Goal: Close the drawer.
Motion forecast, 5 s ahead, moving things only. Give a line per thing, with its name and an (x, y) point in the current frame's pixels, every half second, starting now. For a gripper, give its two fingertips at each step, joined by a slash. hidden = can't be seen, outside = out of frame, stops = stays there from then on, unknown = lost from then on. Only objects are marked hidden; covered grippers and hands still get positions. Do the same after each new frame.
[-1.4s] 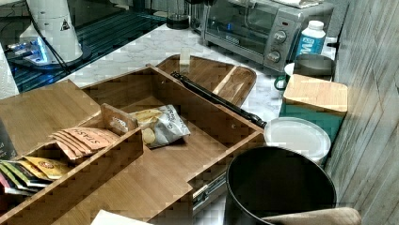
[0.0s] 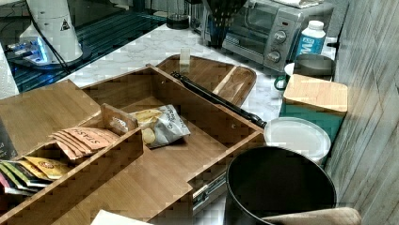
wooden drawer with black handle: (171, 124) (171, 124) (171, 124) (171, 124) (171, 124) (167, 126) (150, 136) (118, 152) (107, 158) (103, 160) (100, 162)
bag of potato chips: (159, 126) (159, 126) (159, 126) (159, 126) (159, 126) (155, 128) (136, 137) hidden hidden hidden hidden
black robot gripper: (215, 47)/(219, 48) (225, 61)/(229, 63) (235, 76)/(240, 77) (235, 87)/(239, 89) (227, 96)/(232, 98) (218, 105)/(222, 107) (199, 116)/(203, 118) (168, 133)/(172, 135) (158, 138)/(162, 141) (154, 141)/(159, 143) (151, 143)/(155, 145)

